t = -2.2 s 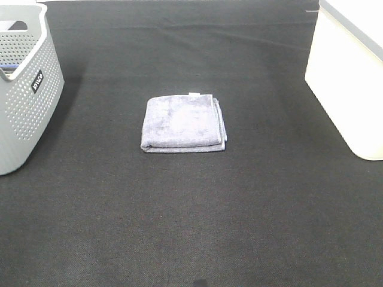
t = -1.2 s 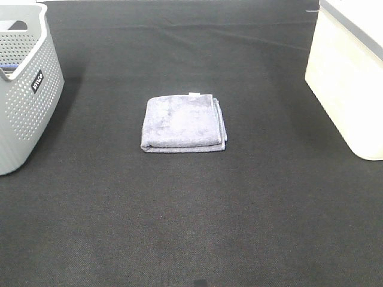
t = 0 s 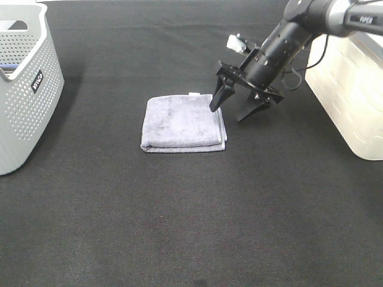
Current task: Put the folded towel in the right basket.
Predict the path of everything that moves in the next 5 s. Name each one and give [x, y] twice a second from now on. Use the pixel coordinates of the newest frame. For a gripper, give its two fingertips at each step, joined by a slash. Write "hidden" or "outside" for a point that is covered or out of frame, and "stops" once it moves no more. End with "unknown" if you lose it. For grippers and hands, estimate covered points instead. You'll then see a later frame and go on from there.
folded lavender-gray towel: [184, 123] [184, 123] [184, 123] [187, 117] [206, 79] [252, 30] [326, 23] [376, 18] hidden hidden hidden
black robot gripper: [212, 111]/[238, 120] [210, 115]/[229, 120] [208, 120]/[220, 121] [206, 111]/[213, 110] [206, 89]/[210, 90] outside outside outside outside outside outside

